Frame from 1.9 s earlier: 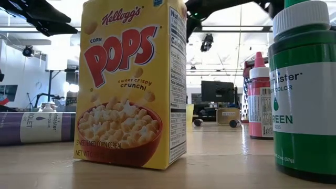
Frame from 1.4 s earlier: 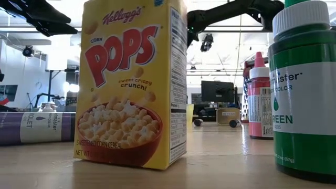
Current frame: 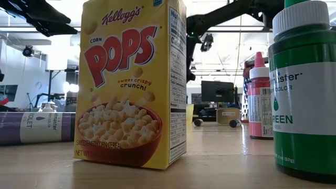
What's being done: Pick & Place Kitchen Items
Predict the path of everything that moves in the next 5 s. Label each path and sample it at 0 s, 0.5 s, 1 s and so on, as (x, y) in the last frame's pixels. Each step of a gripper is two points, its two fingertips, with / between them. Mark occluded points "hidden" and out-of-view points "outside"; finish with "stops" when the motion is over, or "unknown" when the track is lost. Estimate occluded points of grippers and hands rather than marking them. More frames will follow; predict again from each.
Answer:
robot's right gripper: (174, 93)/(175, 93) (158, 86)/(159, 87) (153, 96)/(155, 97) (157, 110)/(158, 111) (157, 112)/(158, 113) (157, 112)/(158, 112) (157, 111)/(159, 113) (160, 115)/(162, 116) (158, 115)/(160, 116) (155, 114)/(157, 115) (156, 114)/(156, 114)

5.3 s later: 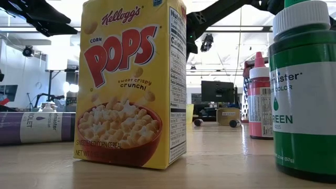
robot's right gripper: (156, 114)/(157, 115) (169, 85)/(170, 86) (180, 85)/(182, 85) (182, 84)/(183, 85) (182, 89)/(183, 89) (185, 96)/(187, 97) (185, 99)/(186, 100) (183, 101)/(185, 102) (184, 107)/(185, 108) (185, 107)/(186, 108) (181, 97)/(183, 97)

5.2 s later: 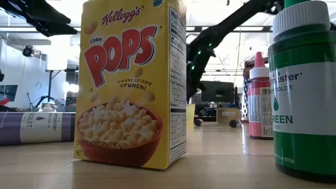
green candy color bottle: (308, 89) (317, 89) (320, 89) (320, 89) (319, 89) (320, 89) (320, 89) (320, 89) (313, 91) stops
robot's right gripper: (181, 103)/(182, 103) (179, 105)/(181, 105) (182, 110)/(183, 110) (182, 110)/(183, 110) (181, 109)/(183, 110) (181, 109)/(183, 110) (181, 109)/(183, 110) (181, 109)/(183, 109) (181, 103)/(184, 103) (178, 85)/(181, 87) (182, 52)/(183, 54)

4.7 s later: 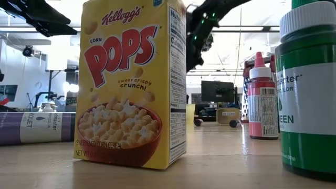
robot's right gripper: (179, 72)/(181, 74) (189, 46)/(189, 48) (227, 44)/(227, 47) (281, 41)/(281, 45) outside outside outside outside outside outside outside

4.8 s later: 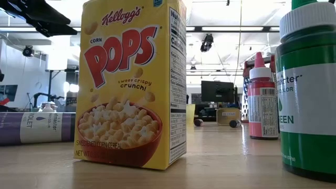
small orange piece: hidden hidden hidden hidden hidden (211, 68) (200, 82) (189, 95) (188, 100) (186, 101) (186, 105)
robot's right gripper: outside outside outside outside (265, 71)/(266, 72) (210, 64)/(210, 65) (190, 77)/(191, 77) (187, 93)/(188, 93) (189, 95)/(190, 95) (186, 95)/(187, 95) (187, 99)/(188, 100)

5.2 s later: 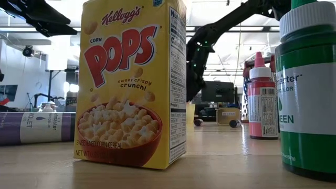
small orange piece: (186, 107) (188, 109) (189, 110) hidden hidden hidden (188, 96) (189, 103) (190, 110) stops
robot's right gripper: (187, 101)/(188, 102) (187, 104)/(188, 105) (189, 107)/(190, 107) (182, 97)/(184, 97) (174, 100)/(175, 100) (187, 86)/(188, 87) (189, 94)/(190, 94) (191, 105)/(192, 105) (189, 108)/(190, 108) stops

